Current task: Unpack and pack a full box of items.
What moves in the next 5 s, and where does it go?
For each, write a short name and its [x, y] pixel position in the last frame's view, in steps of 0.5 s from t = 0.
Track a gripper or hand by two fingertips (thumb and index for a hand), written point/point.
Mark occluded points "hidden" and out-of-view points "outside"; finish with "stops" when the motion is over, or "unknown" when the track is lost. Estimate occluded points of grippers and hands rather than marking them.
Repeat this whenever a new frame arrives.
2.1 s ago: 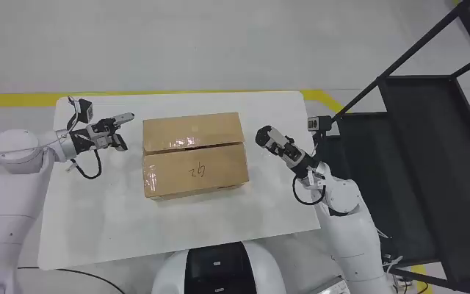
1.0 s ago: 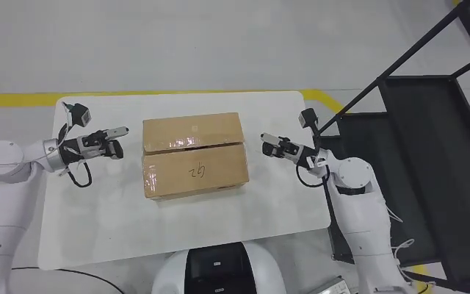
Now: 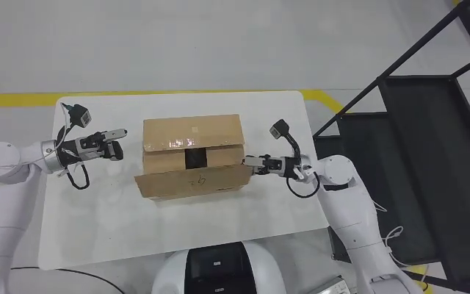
robot's left gripper: [126, 150]/[124, 131] [126, 150]/[124, 131] [126, 150]/[124, 131] [136, 157]/[128, 145] [152, 152]/[152, 135] [154, 119]/[138, 98] [165, 99]/[163, 68] [161, 113]/[169, 82] [143, 97]/[141, 64] [126, 122]/[117, 96] [117, 135]/[103, 112]
robot's right gripper: [245, 160]/[242, 165] [239, 204]/[239, 204] [221, 211]/[234, 209] [222, 227]/[230, 226] [239, 221]/[235, 222] [241, 219]/[237, 221] [244, 218]/[239, 220] [244, 221]/[239, 222] [238, 193]/[236, 196] [190, 180]/[211, 177] [164, 191]/[187, 190]

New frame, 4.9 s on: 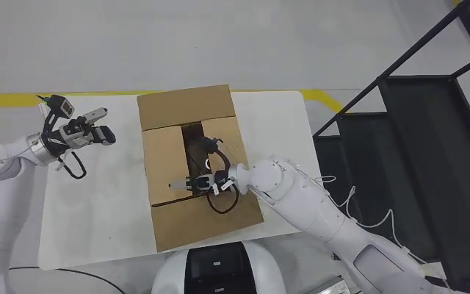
robot's left gripper: [116, 133]/[104, 109] [116, 135]/[94, 114] [115, 140]/[75, 127] [118, 163]/[120, 138] [128, 167]/[136, 138] [138, 157]/[145, 131] [154, 143]/[161, 127] [203, 142]/[225, 133] [217, 135]/[236, 120] [249, 144]/[267, 133] [266, 154]/[287, 141]
robot's right gripper: [169, 185]/[193, 184] [142, 202]/[158, 197] [110, 230]/[133, 219] [110, 211]/[131, 204] [171, 189]/[179, 182] [214, 186]/[212, 182] [241, 178]/[236, 177] [263, 179]/[254, 180] [271, 183]/[261, 184] [273, 192]/[261, 189] [273, 194]/[262, 195]

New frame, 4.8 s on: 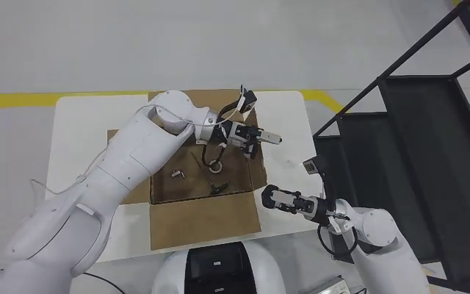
robot's left gripper: [261, 153]/[280, 139] [264, 147]/[282, 134] [204, 118]/[214, 105] [137, 132]/[136, 117] [126, 147]/[122, 126] [111, 158]/[110, 141] [94, 145]/[79, 137] [100, 144]/[82, 141] stops
robot's right gripper: [274, 196]/[262, 195] [274, 176]/[267, 183] [270, 169]/[271, 180] [256, 167]/[261, 179] [239, 170]/[250, 170] [195, 182]/[228, 170] [193, 171]/[229, 160] stops

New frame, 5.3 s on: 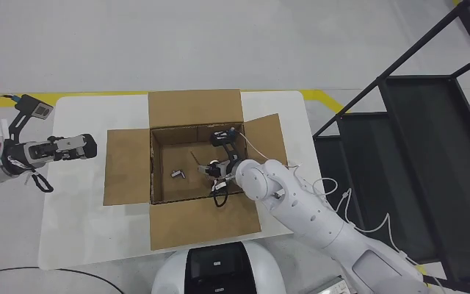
white tape roll: [215, 167] [215, 167] [212, 166] [208, 166] [204, 165] [200, 166] [196, 167] [217, 161] [255, 154] [314, 160] [296, 181]
robot's right gripper: [196, 169]/[231, 159] [205, 164]/[222, 158] [209, 164]/[225, 160] [212, 166]/[224, 163] [209, 164]/[210, 163] [200, 161]/[200, 161] [197, 163]/[197, 163] [197, 163]/[197, 163] [265, 146]/[265, 146] [313, 160]/[313, 160] [298, 182]/[299, 182]

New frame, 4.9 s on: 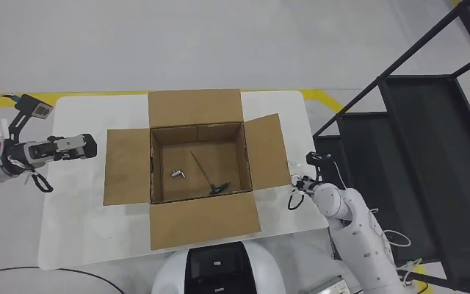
robot's right gripper: [298, 181]/[299, 181] [298, 183]/[299, 183] [295, 166]/[324, 178] [284, 132]/[315, 138] [202, 159]/[239, 146] [190, 163]/[226, 151] [190, 164]/[226, 151] [190, 164]/[226, 151] [190, 170]/[224, 152] [193, 191]/[219, 163] [201, 189]/[219, 155]

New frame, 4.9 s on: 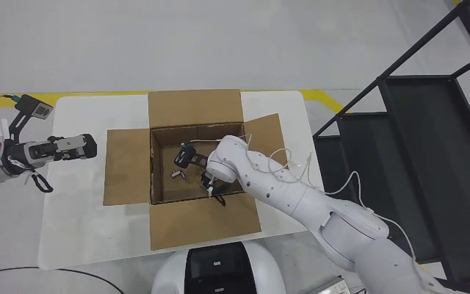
T-handle hex key: [208, 176] [208, 176] [208, 176] [208, 176] [208, 176] [208, 176] [206, 174] [204, 171] stops
robot's right gripper: [200, 190]/[219, 155] [201, 189]/[219, 155] [201, 189]/[219, 155] [215, 192]/[226, 155] [227, 189]/[228, 150] [228, 192]/[224, 154] [227, 195]/[223, 159] [225, 183]/[224, 173] [222, 176]/[222, 175] [222, 181]/[222, 180] [219, 185]/[218, 183]

